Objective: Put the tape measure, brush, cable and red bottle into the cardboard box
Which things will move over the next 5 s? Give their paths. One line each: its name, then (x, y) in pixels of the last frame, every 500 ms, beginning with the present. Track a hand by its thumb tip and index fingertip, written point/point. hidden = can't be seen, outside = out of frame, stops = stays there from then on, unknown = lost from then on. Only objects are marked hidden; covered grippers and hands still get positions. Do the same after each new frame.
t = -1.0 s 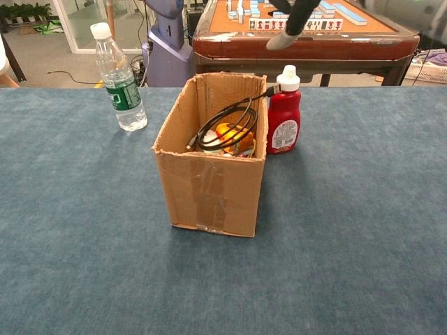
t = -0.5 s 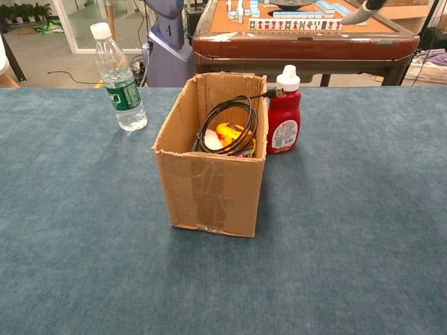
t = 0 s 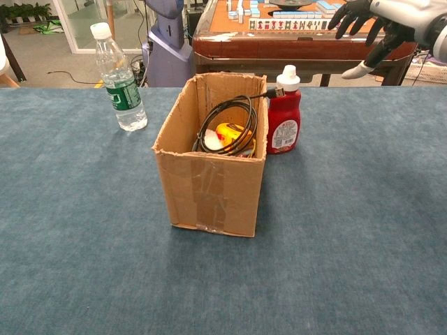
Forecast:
red bottle with white cap: (284, 114) (284, 114) (284, 114) (285, 115) (286, 117) (286, 111) (300, 73) (285, 26) (245, 25) (221, 61) (211, 124)
five-fingered robot hand: (343, 76)/(329, 28) (309, 105)/(300, 64) (295, 122)/(290, 80) (287, 133)/(286, 93) (285, 137)/(286, 99) (284, 131)/(286, 96) (298, 98)/(303, 59) (286, 48)/(290, 17) (247, 52)/(253, 13) (226, 91)/(228, 42) (244, 70)/(226, 25)

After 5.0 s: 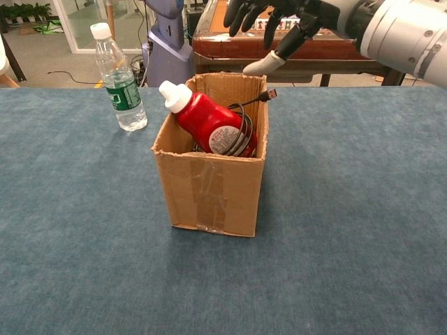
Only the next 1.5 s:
five-fingered robot hand: (244, 70)/(226, 25) (339, 47)/(332, 0) outside outside

